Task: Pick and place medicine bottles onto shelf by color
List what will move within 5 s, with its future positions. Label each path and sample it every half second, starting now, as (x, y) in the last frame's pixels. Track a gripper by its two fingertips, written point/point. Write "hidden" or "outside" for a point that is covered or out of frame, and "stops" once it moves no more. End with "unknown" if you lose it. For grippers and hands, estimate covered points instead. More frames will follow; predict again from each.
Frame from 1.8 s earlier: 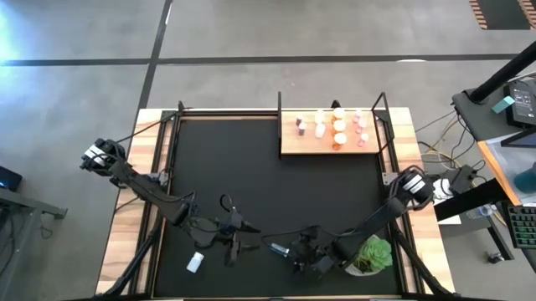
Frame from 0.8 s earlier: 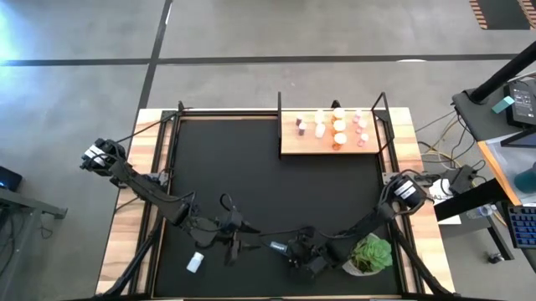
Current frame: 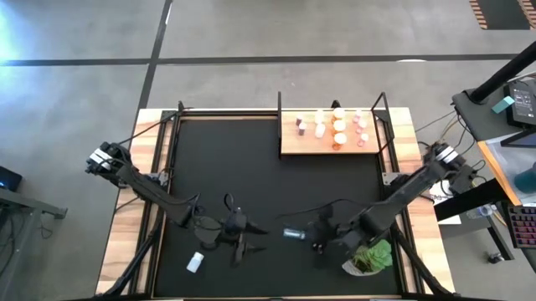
small blue-labelled bottle: (295, 234) (312, 192) (306, 173) (300, 165) (299, 159) (299, 156) (299, 155) (300, 155) (300, 153) (300, 149) (300, 148)
robot's left gripper: (267, 235)/(267, 248) (284, 207)/(286, 222) (289, 163)/(293, 177) (294, 164)/(295, 179) (292, 149)/(295, 163) (292, 146)/(296, 158) (294, 152)/(296, 158) (294, 153)/(296, 159) (296, 153)/(298, 159) (295, 146)/(297, 152) (295, 145)/(297, 151)
robot's right gripper: (300, 238)/(301, 231) (323, 193)/(326, 187) (313, 177)/(316, 172) (303, 169)/(306, 164) (304, 163)/(306, 158) (304, 160)/(306, 155) (304, 159)/(306, 154) (304, 162)/(307, 152) (320, 150)/(321, 134) (313, 149)/(311, 132) (307, 152)/(304, 135)

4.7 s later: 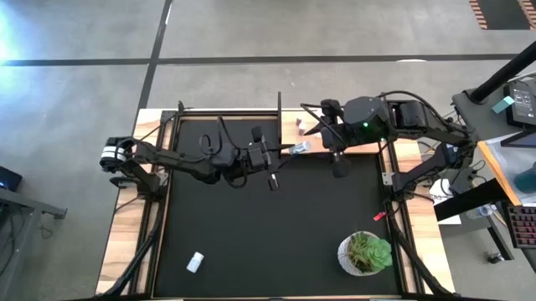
small blue-labelled bottle: (300, 148) (300, 147) (300, 147) (301, 147) (308, 146) (315, 145) hidden hidden hidden hidden hidden
robot's left gripper: (296, 147)/(297, 153) (295, 145)/(297, 150) (295, 144)/(297, 151) (295, 144)/(298, 152) (287, 137)/(292, 147) (274, 129)/(280, 138) (255, 120)/(262, 130) (256, 127)/(262, 137) stops
robot's right gripper: (308, 152)/(306, 135) (305, 151)/(303, 137) (304, 148)/(303, 140) (305, 148)/(304, 141) (316, 148)/(316, 141) (315, 143)/(318, 138) (307, 147)/(310, 142) (304, 142)/(307, 137) (302, 139)/(306, 134) (301, 141)/(304, 137) (299, 142)/(303, 138)

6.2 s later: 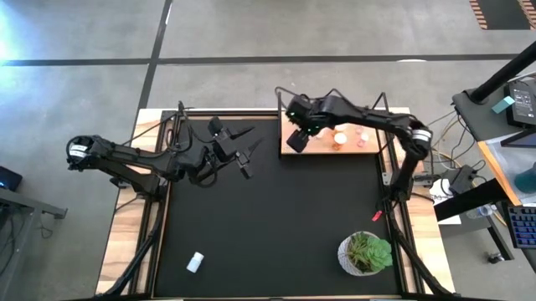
white medicine bottle: (195, 263) (195, 263) (195, 263) (195, 263) (196, 262) (198, 260) (200, 260) (201, 261) hidden hidden (252, 211)
robot's left gripper: (256, 127)/(262, 137) (269, 156)/(274, 163) (253, 235)/(256, 241) (193, 269)/(201, 272) (186, 272)/(194, 276) (185, 263)/(193, 267) (184, 263)/(190, 271) (192, 251)/(194, 261) (194, 250)/(195, 260) (201, 254)/(204, 261) (255, 205)/(258, 213)
robot's right gripper: (299, 136)/(305, 128) (305, 137)/(311, 128) (314, 175)/(317, 162) (316, 186)/(317, 173) (316, 185)/(317, 172) (316, 185)/(317, 171) (316, 185)/(317, 171) (316, 185)/(317, 171) (316, 185)/(317, 171) (316, 181)/(317, 167) (309, 184)/(309, 170)

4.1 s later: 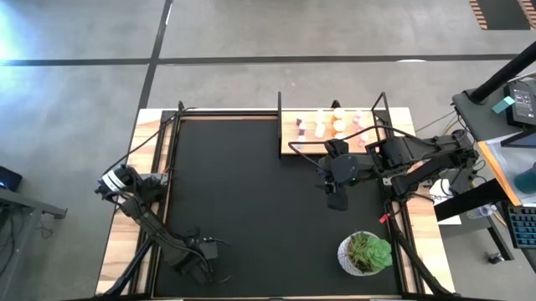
white medicine bottle: hidden (238, 227) (259, 203) (279, 176) (283, 171) (286, 167) (286, 167) (289, 166) (300, 155) (316, 137) hidden
robot's left gripper: (195, 250)/(195, 260) (210, 249)/(213, 256) (266, 196)/(269, 204) (277, 174)/(281, 182) (282, 165)/(286, 174) (284, 161)/(288, 170) (284, 161)/(288, 169) (285, 162)/(290, 173) (281, 155)/(289, 169) (269, 142)/(278, 156) (250, 126)/(261, 140)
robot's right gripper: (316, 185)/(316, 171) (317, 181)/(317, 167) (305, 186)/(305, 172) (293, 185)/(293, 170) (289, 170)/(290, 155) (284, 171)/(285, 157) (285, 170)/(286, 159) (286, 169)/(287, 160) (307, 158)/(310, 149) (323, 145)/(328, 139) (315, 140)/(321, 137)

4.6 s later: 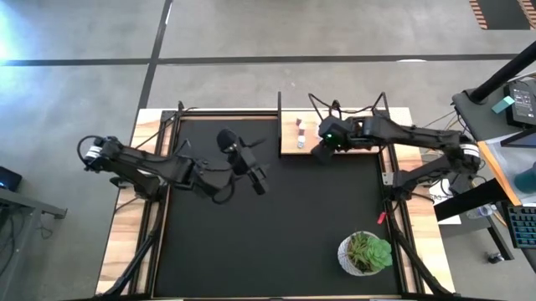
robot's left gripper: (266, 139)/(276, 153) (248, 125)/(259, 140) (245, 125)/(256, 139) (245, 125)/(256, 139) (245, 125)/(256, 139) (233, 117)/(244, 132) (206, 138)/(207, 155) (215, 153)/(217, 168) (213, 156)/(214, 170) (209, 158)/(210, 169) (207, 158)/(208, 169)
robot's right gripper: (321, 144)/(327, 139) (315, 141)/(321, 138) (313, 143)/(319, 140) (314, 143)/(320, 140) (313, 144)/(321, 140) (315, 136)/(325, 129) (322, 131)/(329, 123) (317, 148)/(322, 138) (316, 154)/(319, 144) (321, 157)/(323, 148) (322, 160)/(324, 152)

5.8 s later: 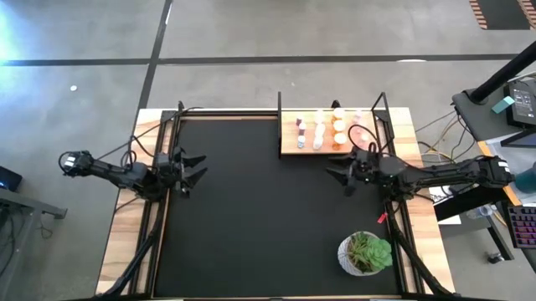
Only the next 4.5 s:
robot's left gripper: (210, 161)/(212, 172) (212, 163)/(214, 174) (214, 164)/(217, 176) (216, 166)/(218, 177) (217, 167)/(220, 178) (218, 168)/(221, 180) (219, 170)/(222, 181) (221, 172)/(224, 184) (222, 176)/(225, 187) (222, 179)/(225, 190)
robot's right gripper: (326, 168)/(328, 159) (326, 171)/(328, 162) (331, 167)/(333, 158) (346, 159)/(346, 149) (341, 162)/(341, 153) stops

